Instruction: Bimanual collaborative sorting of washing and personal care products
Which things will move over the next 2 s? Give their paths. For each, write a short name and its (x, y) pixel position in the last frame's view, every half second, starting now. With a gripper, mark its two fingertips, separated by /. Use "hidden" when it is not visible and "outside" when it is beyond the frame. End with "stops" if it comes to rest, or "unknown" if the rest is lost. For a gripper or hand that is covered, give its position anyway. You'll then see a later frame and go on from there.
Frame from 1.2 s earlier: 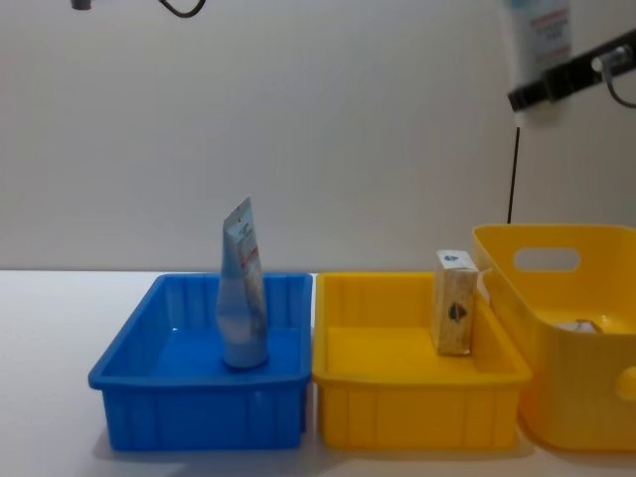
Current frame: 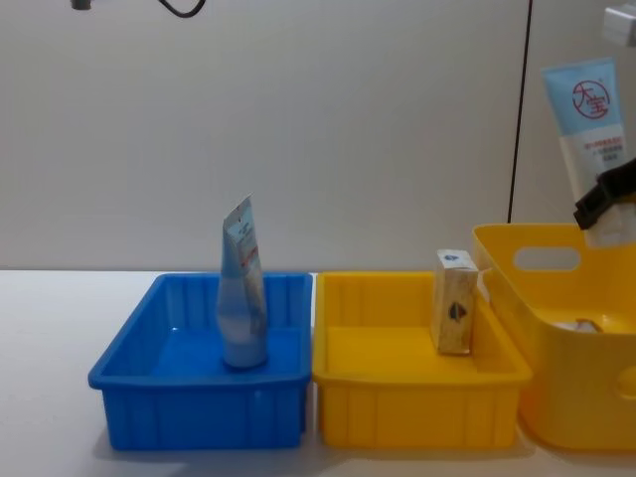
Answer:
white and light blue facial cleanser tube: (594, 149) (596, 154) (579, 203) (553, 272) (553, 272)
right gripper: (580, 221)/(590, 211) (582, 224)/(590, 214) (580, 228)/(584, 216) (576, 230)/(573, 215) (576, 230)/(573, 215)

